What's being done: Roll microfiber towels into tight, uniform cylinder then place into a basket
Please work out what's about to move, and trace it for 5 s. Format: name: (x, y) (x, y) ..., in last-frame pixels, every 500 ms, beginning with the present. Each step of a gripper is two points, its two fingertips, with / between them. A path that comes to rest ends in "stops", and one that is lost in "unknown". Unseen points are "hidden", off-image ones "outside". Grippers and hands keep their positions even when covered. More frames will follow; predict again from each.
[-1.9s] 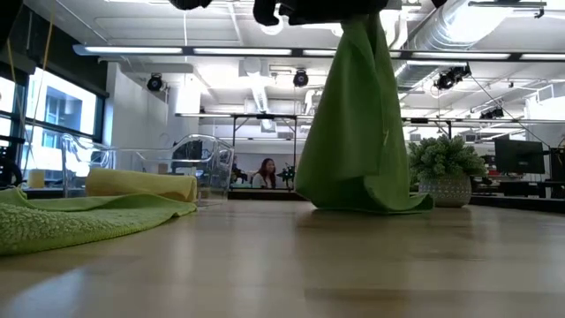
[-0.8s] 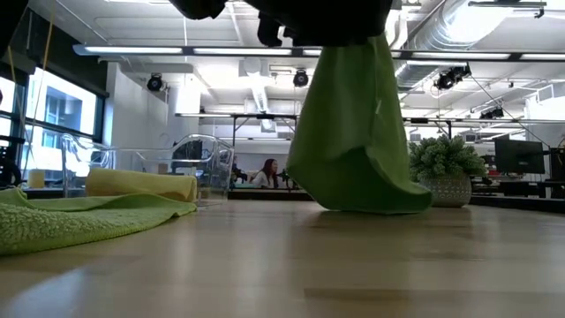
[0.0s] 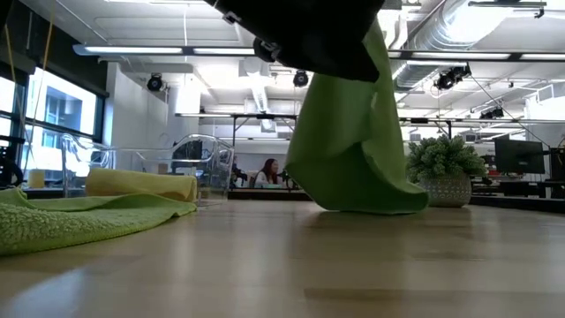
green microfiber towel: (353, 123) (350, 122) (349, 121) (348, 121) (348, 121) (349, 121) (358, 127) (365, 139) (367, 153) (369, 167) (373, 179)
left gripper: (369, 70)/(344, 70) (356, 69)/(331, 70) (351, 82)/(327, 84) (346, 95)/(323, 98) (342, 122)/(319, 122) (333, 135)/(317, 133) (320, 120)/(313, 116) (300, 102)/(297, 98) (279, 95)/(275, 91) (257, 88)/(253, 84) (257, 104)/(255, 100)
right gripper: outside outside outside outside outside outside (394, 11)/(397, 8) (412, 34)/(415, 31) (442, 73)/(445, 70) (472, 112)/(475, 108) (491, 148)/(493, 138)

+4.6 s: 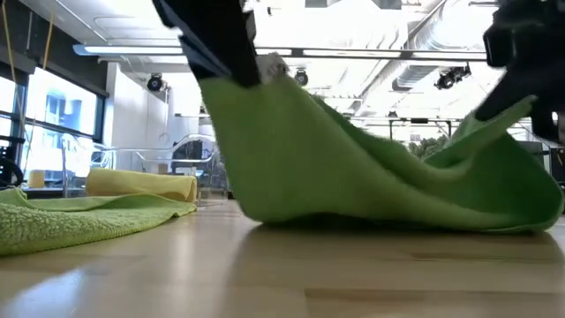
green microfiber towel: (369, 170) (374, 182) (380, 194) (384, 203) (384, 205) (384, 204) (394, 189) (379, 137) (359, 99) (343, 103) (350, 111)
left gripper: (252, 87)/(249, 83) (258, 109)/(257, 105) (263, 131)/(265, 127) (266, 150)/(270, 145) (265, 151)/(269, 146) (267, 151)/(271, 146) (262, 137)/(266, 133) outside outside outside outside
right gripper: (478, 120)/(481, 116) (495, 155)/(495, 143) (512, 190)/(510, 171) (519, 220)/(514, 194) (499, 231)/(496, 208) (498, 239)/(495, 225) (517, 180)/(513, 173) outside outside outside outside

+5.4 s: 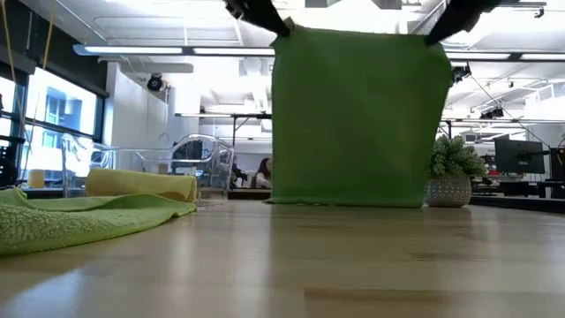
green microfiber towel: (356, 117) (386, 117) (382, 145) (379, 173) (375, 201) (371, 202) (369, 203) (366, 207) (367, 210) (370, 212) (366, 215)
left gripper: (286, 36)/(289, 34) (274, 26)/(277, 22) (269, 76)/(273, 72) (264, 125)/(268, 121) (260, 174)/(264, 170) (264, 173)/(269, 169) (268, 174)/(272, 170) (269, 173)/(273, 170) (268, 183)/(272, 179) (266, 195)/(271, 190) (272, 196)/(278, 191)
right gripper: (427, 45)/(425, 42) (495, 31)/(492, 26) (472, 77)/(468, 73) (449, 124)/(445, 120) (426, 170)/(422, 167) (413, 174)/(409, 170) (409, 175)/(405, 171) (410, 176)/(406, 171) (427, 179)/(422, 172) (447, 182)/(441, 172) (449, 185)/(441, 176)

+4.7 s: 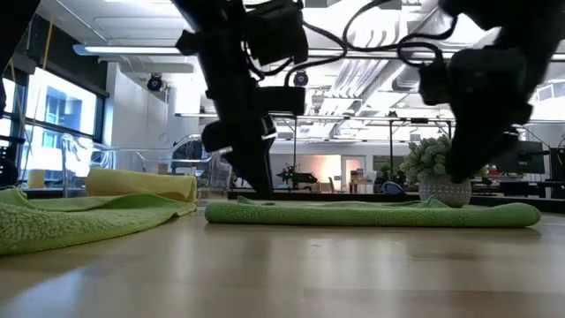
green microfiber towel: (371, 213) (363, 216) (355, 219) (365, 221) (385, 222) (395, 222) (404, 222) (408, 222) (410, 221) stops
left gripper: (266, 200)/(271, 194) (277, 194)/(282, 189) (288, 188)/(293, 183) (275, 200)/(280, 195) (253, 219)/(261, 213) (258, 216)/(277, 205) (264, 218)/(291, 201) (271, 232)/(298, 211) (278, 223)/(299, 208) (286, 215)/(299, 205) (289, 211)/(297, 204)
right gripper: (456, 183)/(448, 172) (445, 187)/(437, 178) (433, 190)/(425, 184) (428, 202)/(421, 197) (440, 217)/(431, 211) (510, 221)/(483, 211) (563, 228)/(522, 211) (563, 238)/(515, 215) (563, 233)/(532, 212) (563, 227)/(548, 210) (563, 226)/(557, 209)

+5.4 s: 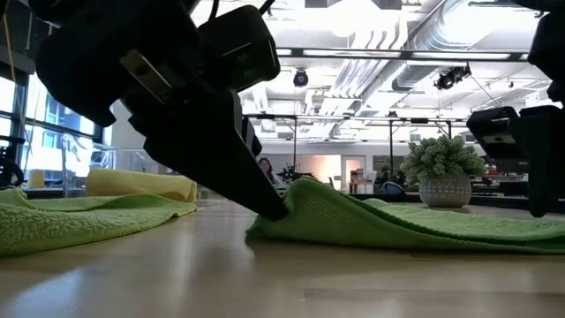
green microfiber towel: (411, 224) (407, 226) (404, 219) (401, 212) (394, 209) (383, 217) stops
left gripper: (278, 220)/(286, 213) (274, 222)/(282, 215) (273, 210)/(280, 204) (272, 199)/(278, 193) (268, 193)/(273, 187) (258, 210)/(265, 204) (256, 217)/(263, 211) (256, 218)/(263, 212) (259, 200)/(266, 194) (275, 138)/(281, 132) (281, 200)/(291, 186)
right gripper: (563, 242)/(537, 216) (563, 251)/(537, 226) (554, 241)/(533, 222) (542, 231)/(529, 218) (520, 221)/(513, 213) (510, 220)/(499, 207) (486, 181)/(475, 169) (475, 186)/(459, 177) (491, 230)/(466, 218) stops

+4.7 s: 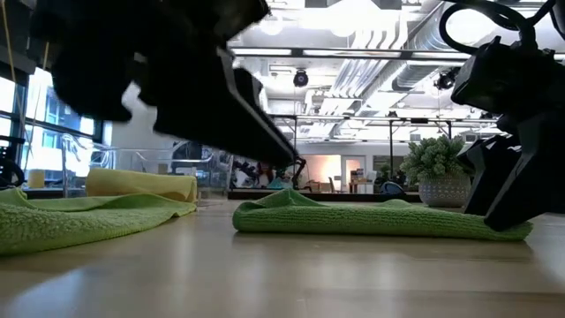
green microfiber towel: (380, 218) (382, 219) (384, 220) (384, 220) (384, 222) (395, 213) (388, 216) stops
left gripper: (287, 168)/(297, 160) (277, 221)/(287, 203) (273, 231)/(277, 215) (275, 228)/(277, 217) (263, 228)/(248, 217) (277, 178)/(260, 183) (251, 190)/(244, 190) (246, 178)/(252, 170) (257, 204)/(264, 191) (268, 231)/(277, 212) (268, 235)/(257, 221)
right gripper: (493, 230)/(468, 218) (493, 230)/(467, 218) (527, 189)/(485, 190) (515, 230)/(478, 210) (509, 241)/(501, 221) (512, 237)/(508, 224) (506, 235)/(500, 223) (502, 234)/(496, 222) (501, 234)/(495, 222) (499, 233)/(493, 222) (504, 218)/(498, 207)

